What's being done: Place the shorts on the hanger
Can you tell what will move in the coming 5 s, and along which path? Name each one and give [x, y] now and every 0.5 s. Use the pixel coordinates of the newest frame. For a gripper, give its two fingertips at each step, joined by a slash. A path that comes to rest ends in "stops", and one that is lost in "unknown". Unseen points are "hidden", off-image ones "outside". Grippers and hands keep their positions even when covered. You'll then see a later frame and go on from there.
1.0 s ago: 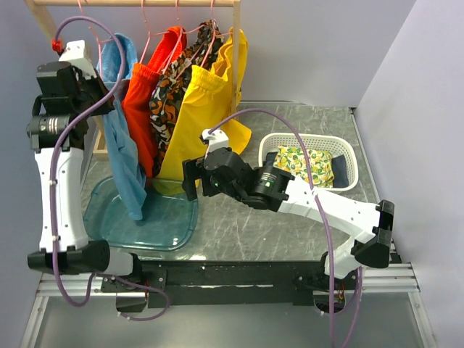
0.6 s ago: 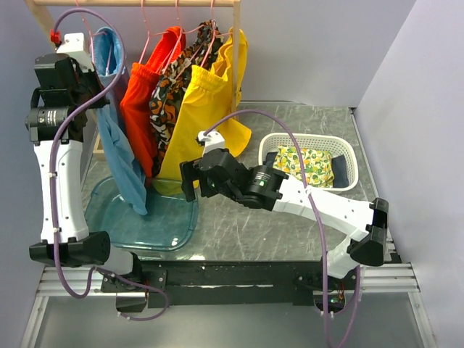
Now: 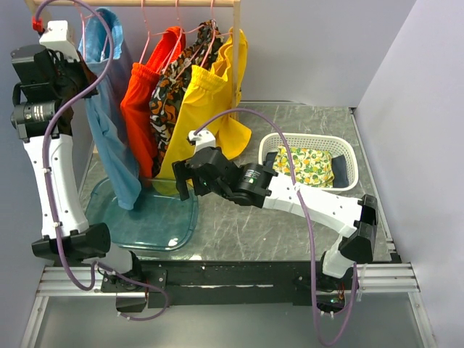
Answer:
light blue shorts: [110, 108] [111, 111] [111, 115] [109, 117] [109, 117] [109, 117] [107, 113] [105, 108] [108, 107] [105, 104] [102, 104]
pink wire hanger: [89, 30] [90, 34] [89, 40] stops
robot's left gripper: [93, 77]/[95, 77] [96, 76]/[98, 76] [92, 80]/[99, 79] [57, 93]/[87, 79] [88, 169]/[111, 152] [99, 178]/[118, 160] [107, 159]/[107, 159] [88, 120]/[89, 119] [88, 145]/[104, 126] [87, 170]/[103, 148] [143, 177]/[164, 168]
robot's right gripper: [178, 186]/[205, 175] [177, 186]/[203, 174] [177, 186]/[203, 175] [184, 192]/[210, 180] [189, 195]/[214, 183] [192, 192]/[218, 181] [193, 193]/[218, 182] [194, 188]/[219, 178] [193, 190]/[219, 180] [195, 190]/[221, 180] [216, 187]/[243, 182]

